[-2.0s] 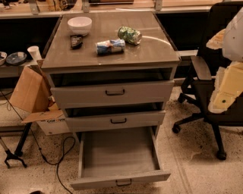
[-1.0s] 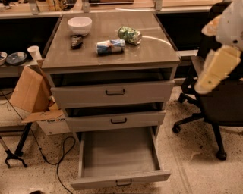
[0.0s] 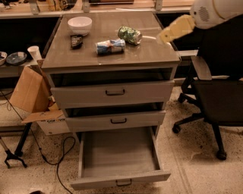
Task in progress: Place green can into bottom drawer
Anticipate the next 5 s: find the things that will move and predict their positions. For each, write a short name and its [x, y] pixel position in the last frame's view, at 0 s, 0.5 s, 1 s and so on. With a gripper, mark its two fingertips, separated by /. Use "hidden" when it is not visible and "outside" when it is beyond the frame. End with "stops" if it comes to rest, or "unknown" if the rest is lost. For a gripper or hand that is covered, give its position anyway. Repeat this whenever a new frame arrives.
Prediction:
robot gripper: [158, 39]/[167, 37] [157, 33]/[165, 32] [151, 32]/[159, 32] [132, 33]/[139, 33] [117, 30]/[125, 31] [117, 26]/[124, 28] [117, 22]/[124, 25] [119, 23]/[126, 27] [123, 25]/[128, 30] [127, 26]/[132, 32] [134, 27]/[138, 33]

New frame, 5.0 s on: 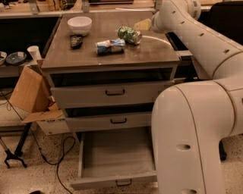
green can: [130, 35] [130, 35] [130, 35] [130, 35] [130, 35] [131, 35] [134, 32] [137, 26] [145, 13] [149, 7] [149, 2]
robot gripper: [134, 27]/[138, 33] [131, 27]/[136, 33] [124, 30]/[130, 35] [120, 32]/[127, 36] [121, 34]/[128, 37] [123, 34]/[130, 37] [128, 32]/[135, 36] [132, 25]/[139, 30] [140, 13]/[147, 17] [143, 5]/[151, 11] [144, 0]/[151, 6]

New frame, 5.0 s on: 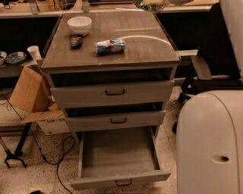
green can: [149, 2] [153, 10] [157, 19] [166, 27] [174, 37] [182, 58] [181, 77] [169, 90] [157, 109] [147, 126] [141, 136]
robot gripper: [144, 0]/[151, 6] [149, 9]/[156, 14] [153, 17]/[160, 22] [162, 25]/[169, 30] [170, 35]/[177, 40] [177, 57]/[185, 61] [176, 75]/[183, 80] [165, 89]/[172, 93] [154, 107]/[159, 111] [144, 124]/[149, 128] [138, 134]/[143, 139]

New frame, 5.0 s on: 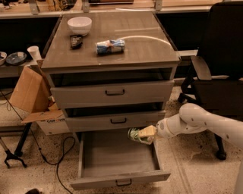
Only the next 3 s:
green can: [141, 136] [136, 140] [135, 141] [132, 145] [131, 152] [132, 158] [133, 159]
robot gripper: [138, 134]/[143, 139] [133, 139]/[138, 143] [133, 139]/[137, 144] [130, 143]/[134, 148] [129, 149]/[134, 154] [130, 155]/[135, 160] [132, 156]/[137, 163]

